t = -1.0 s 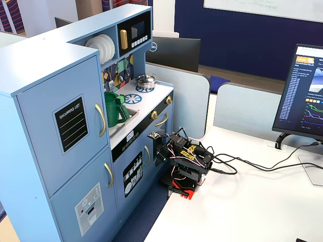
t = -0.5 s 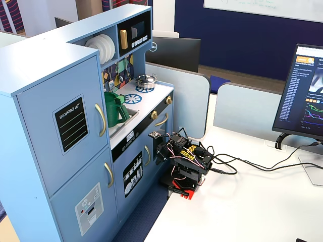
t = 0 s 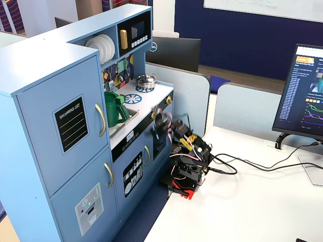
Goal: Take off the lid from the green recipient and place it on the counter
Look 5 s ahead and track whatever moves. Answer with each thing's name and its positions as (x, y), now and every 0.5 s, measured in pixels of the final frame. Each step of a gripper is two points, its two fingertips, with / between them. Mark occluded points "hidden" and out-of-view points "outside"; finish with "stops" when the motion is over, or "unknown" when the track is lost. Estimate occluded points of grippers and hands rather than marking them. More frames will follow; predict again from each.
green lid: (112, 98) (112, 98) (112, 98) (111, 95) (110, 91) (132, 76) (139, 89) (139, 96) (139, 99) (138, 102) (138, 102)
black gripper: (156, 146)/(159, 144) (120, 103)/(129, 96) (115, 105)/(125, 97) (113, 102)/(122, 95) (113, 95)/(120, 91) (136, 80)/(142, 78) (142, 92)/(149, 91) (140, 96)/(149, 95) (136, 95)/(150, 96) (135, 103)/(149, 102) (142, 138)/(155, 135)

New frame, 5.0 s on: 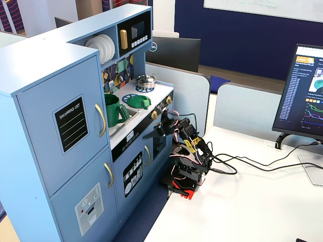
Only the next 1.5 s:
black gripper: (142, 138)/(155, 135) (136, 159)/(145, 154) (145, 162)/(151, 159) (154, 165)/(156, 163)

